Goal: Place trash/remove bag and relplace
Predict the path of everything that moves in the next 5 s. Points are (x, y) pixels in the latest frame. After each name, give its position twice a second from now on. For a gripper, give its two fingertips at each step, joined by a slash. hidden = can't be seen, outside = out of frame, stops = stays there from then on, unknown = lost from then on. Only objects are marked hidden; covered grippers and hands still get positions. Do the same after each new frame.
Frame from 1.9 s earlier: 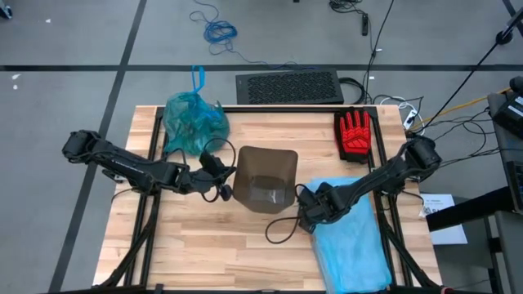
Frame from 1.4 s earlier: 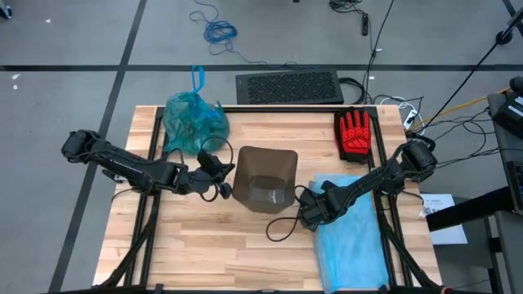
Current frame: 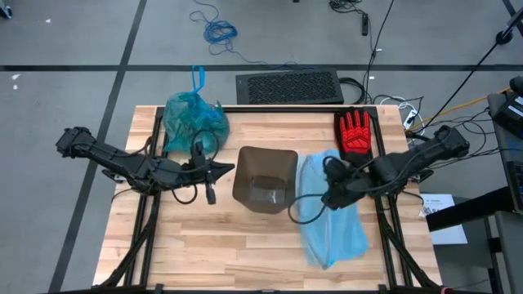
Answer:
light blue trash bag: (331, 208) (341, 221) (342, 226) (342, 226) (339, 221) (322, 193) (302, 159) (282, 151) (269, 176) stops
robot's right gripper: (326, 178)/(326, 178) (319, 202)/(320, 200) (310, 211)/(319, 200) (313, 207)/(319, 200) (318, 198)/(318, 198) (324, 184)/(324, 184) (316, 153)/(316, 153) (272, 143)/(272, 143) (265, 165)/(265, 165) (264, 169)/(264, 169) (268, 175)/(268, 175)

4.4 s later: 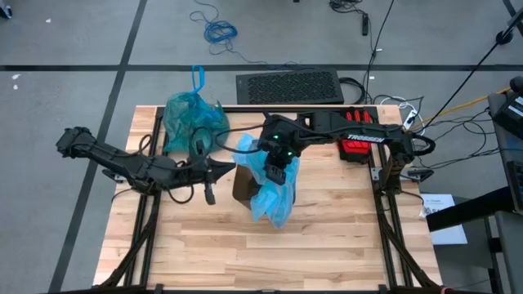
light blue trash bag: (269, 178) (269, 179) (270, 180) (270, 180) (271, 179) (270, 176) (270, 174) (270, 173) (270, 171) stops
robot's left gripper: (236, 165)/(236, 165) (236, 158)/(237, 161) (232, 151)/(236, 162) (239, 157)/(241, 167) (249, 176)/(249, 177) (253, 183)/(253, 183) (254, 174)/(255, 184) (254, 184)/(253, 199) (253, 185)/(252, 201) (265, 186)/(266, 201) (266, 179)/(266, 180)
robot's right gripper: (264, 169)/(264, 169) (267, 174)/(267, 174) (269, 175)/(269, 175) (267, 177)/(267, 177) (266, 175)/(266, 172) (269, 160)/(269, 160) stops

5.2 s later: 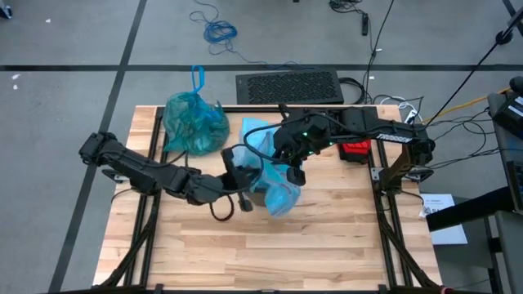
light blue trash bag: (270, 165) (272, 166) (277, 176) (279, 184) (279, 185) (279, 183) (279, 175) (271, 193) (270, 191) (265, 193) (256, 210)
brown translucent bin: (270, 176) (272, 176) (277, 186) (279, 191) (276, 191) (274, 192) (271, 198) (264, 199) (261, 201) (259, 208) (257, 214)
robot's left gripper: (263, 169)/(263, 170) (270, 173)/(270, 173) (270, 176)/(271, 184) (268, 178)/(269, 189) (250, 167)/(253, 177) (244, 168)/(245, 170) (237, 165)/(237, 165) (232, 159)/(232, 159) (220, 154)/(220, 154) stops
robot's right gripper: (271, 163)/(271, 163) (271, 164)/(271, 164) (271, 164)/(271, 164) (271, 166)/(271, 166) (272, 180)/(272, 180) (275, 179)/(275, 179) (276, 180)/(276, 180) (267, 197)/(267, 197) (261, 195)/(261, 195) (261, 183)/(261, 183) (259, 194)/(259, 194)

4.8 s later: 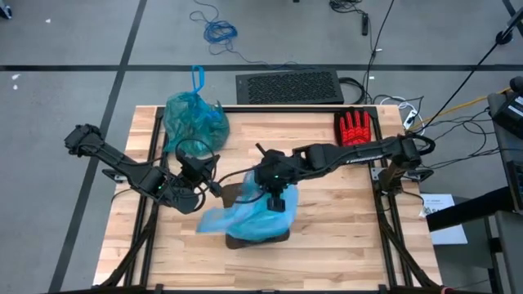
light blue trash bag: (257, 209) (256, 211) (255, 212) (254, 212) (253, 211) (251, 210) (250, 210) (250, 209) (251, 207) (248, 209) (243, 212)
robot's left gripper: (220, 155)/(220, 155) (232, 165)/(232, 165) (238, 176)/(238, 183) (241, 183)/(241, 191) (243, 179)/(243, 187) (244, 179)/(244, 179) (238, 170)/(238, 170) (237, 168)/(237, 168) (235, 166)/(235, 166) (230, 164)/(230, 164) (229, 163)/(229, 163)
robot's right gripper: (259, 189)/(259, 189) (257, 196)/(257, 196) (255, 193)/(255, 193) (252, 189)/(252, 189) (250, 194)/(250, 194) (249, 193)/(249, 193) (255, 199)/(252, 189) (268, 218)/(261, 201) (288, 175)/(288, 166) (272, 181)/(272, 181) (254, 202)/(254, 202)

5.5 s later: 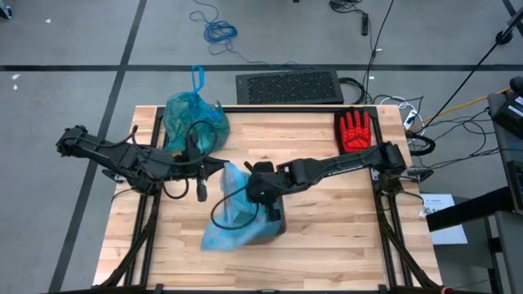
light blue trash bag: (241, 211) (255, 218) (257, 218) (257, 217) (256, 219) (257, 219) (258, 218) (258, 217) (257, 213) (256, 207) (256, 196)
brown translucent bin: (257, 208) (271, 212) (275, 211) (275, 210) (274, 211) (276, 211) (277, 210) (277, 208) (275, 203) (274, 194) (272, 181)
robot's right gripper: (255, 199)/(255, 199) (265, 192)/(265, 192) (268, 197)/(268, 197) (267, 205)/(267, 205) (267, 203)/(267, 203) (268, 201)/(268, 201) (265, 216)/(265, 216) (264, 219)/(264, 219) (265, 212)/(265, 212) (268, 202)/(268, 202) (268, 187)/(268, 187)

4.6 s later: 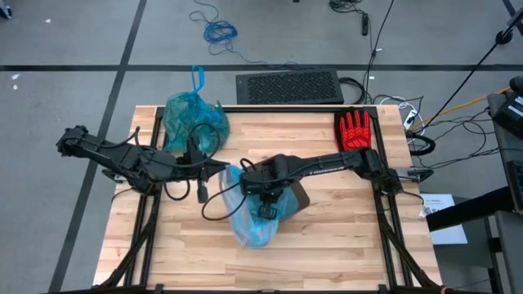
light blue trash bag: (256, 204) (256, 194) (258, 192) (258, 191) (256, 191) (256, 190) (257, 190) (258, 187) (259, 184) (260, 181) (261, 180)
brown translucent bin: (274, 191) (272, 179) stops
robot's left gripper: (229, 164)/(229, 164) (229, 164)/(229, 164) (230, 161)/(230, 161) (229, 161)/(229, 161) (228, 157)/(228, 157) (228, 157)/(228, 157) (227, 156)/(227, 156) (231, 156)/(231, 156) (236, 149)/(236, 149) stops
robot's right gripper: (268, 198)/(268, 198) (270, 186)/(270, 186) (273, 178)/(273, 178) (271, 177)/(272, 173) (263, 198)/(262, 185) (249, 195)/(250, 183) (249, 184)/(249, 182) (268, 161)/(268, 161) (284, 137)/(284, 137) (297, 137)/(297, 137) (305, 135)/(305, 135)

